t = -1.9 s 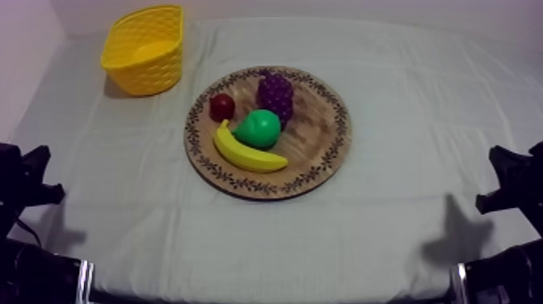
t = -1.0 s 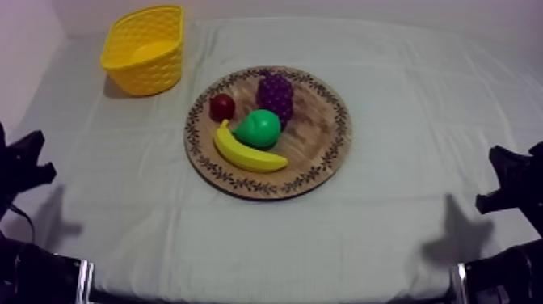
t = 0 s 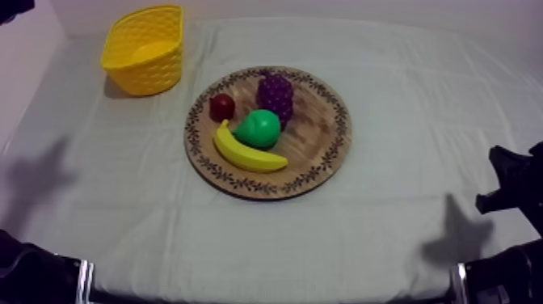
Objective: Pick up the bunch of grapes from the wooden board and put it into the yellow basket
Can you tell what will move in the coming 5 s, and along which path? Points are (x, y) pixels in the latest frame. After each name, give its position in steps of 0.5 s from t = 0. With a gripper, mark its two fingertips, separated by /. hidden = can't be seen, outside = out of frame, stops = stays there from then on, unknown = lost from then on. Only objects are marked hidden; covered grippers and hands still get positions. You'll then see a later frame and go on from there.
robot's left gripper: outside outside outside (234, 2)/(234, 2) (257, 46)/(257, 46) (259, 58)/(259, 58) (248, 64)/(248, 64) (249, 60)/(250, 60) (246, 66)/(283, 63) (247, 72)/(297, 70) (246, 78)/(298, 77)

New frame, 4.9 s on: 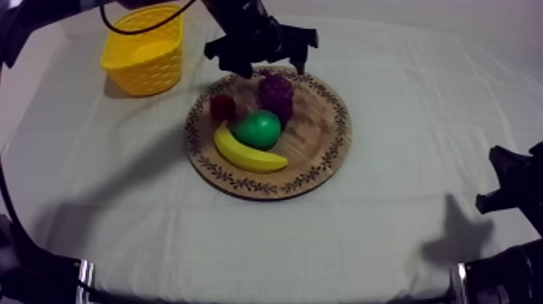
purple grape bunch: (276, 98) (276, 98) (277, 98) (277, 98) (277, 97) (248, 79) (220, 62) (172, 48) (105, 34) (98, 9) (125, 7)
robot's left gripper: (246, 77)/(298, 76) (245, 91)/(291, 90) (253, 101)/(297, 101) (253, 102)/(295, 102) (258, 101)/(292, 101) (256, 92)/(291, 93) (223, 63)/(261, 67) (155, 58)/(193, 64) (89, 40)/(126, 36) (78, 12)/(112, 1) (114, 16)/(146, 7)

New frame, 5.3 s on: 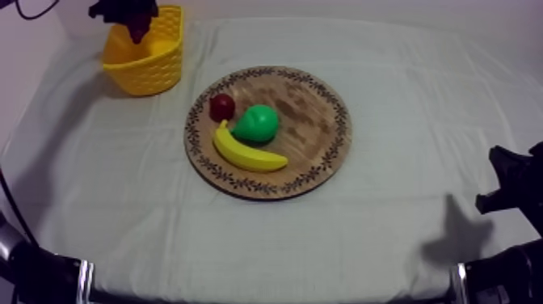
purple grape bunch: (138, 10) (146, 29) (153, 49) (159, 52) stops
robot's left gripper: (127, 22)/(158, 14) (132, 38)/(161, 30) (126, 40)/(162, 30) (119, 32)/(155, 23) (86, 23)/(116, 14) (58, 72)/(69, 69) (44, 142)/(47, 141) (42, 157)/(43, 157) (34, 153)/(34, 153) stops

